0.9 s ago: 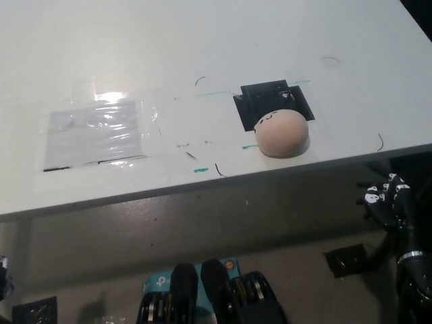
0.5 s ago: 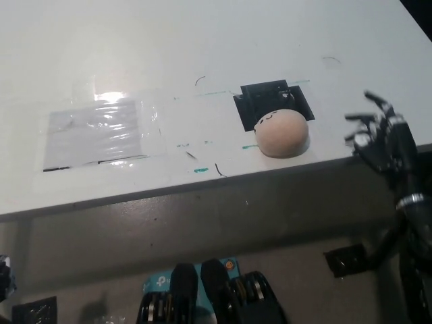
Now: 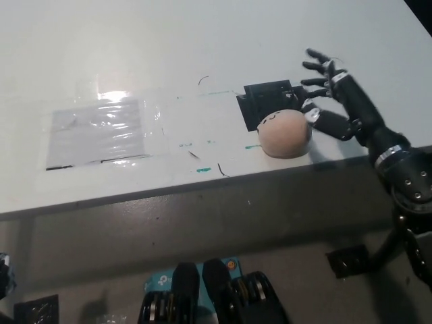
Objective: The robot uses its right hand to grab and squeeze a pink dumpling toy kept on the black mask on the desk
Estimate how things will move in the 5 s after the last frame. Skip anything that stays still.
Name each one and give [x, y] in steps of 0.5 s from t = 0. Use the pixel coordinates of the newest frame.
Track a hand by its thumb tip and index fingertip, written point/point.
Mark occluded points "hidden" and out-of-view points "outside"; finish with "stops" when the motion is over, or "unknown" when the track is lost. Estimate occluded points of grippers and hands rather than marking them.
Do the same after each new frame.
pink dumpling plush toy: [284, 134] [283, 134] [276, 130] [263, 132] [263, 142] [276, 130] [286, 96] [284, 101] stops
right robot hand: [302, 96]/[308, 51] [277, 135]/[286, 90] [265, 126]/[273, 93] [243, 130]/[250, 97] [248, 130]/[256, 115] [262, 113]/[272, 100] [276, 78]/[280, 67] [275, 85]/[281, 61] [281, 103]/[282, 73] [288, 110]/[285, 80] [277, 111]/[276, 71]
left robot hand: [5, 257]/[14, 285] [5, 254]/[15, 282] [6, 251]/[16, 279] [7, 245]/[17, 273] [7, 242]/[18, 270] [9, 244]/[20, 272] [9, 242]/[19, 271] [8, 240]/[19, 268] [6, 237]/[17, 266] stops

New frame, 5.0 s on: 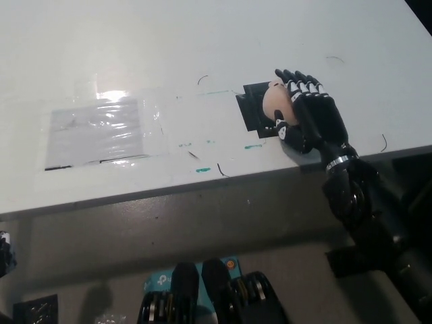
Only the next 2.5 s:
right robot hand: [277, 111]/[276, 71] [308, 108]/[309, 65] [383, 183]/[400, 142] [391, 188]/[413, 169] stops
left robot hand: [5, 235]/[16, 263] [5, 235]/[16, 263] [5, 237]/[15, 266] [6, 238]/[16, 266] [6, 242]/[16, 270] [6, 246]/[16, 275]

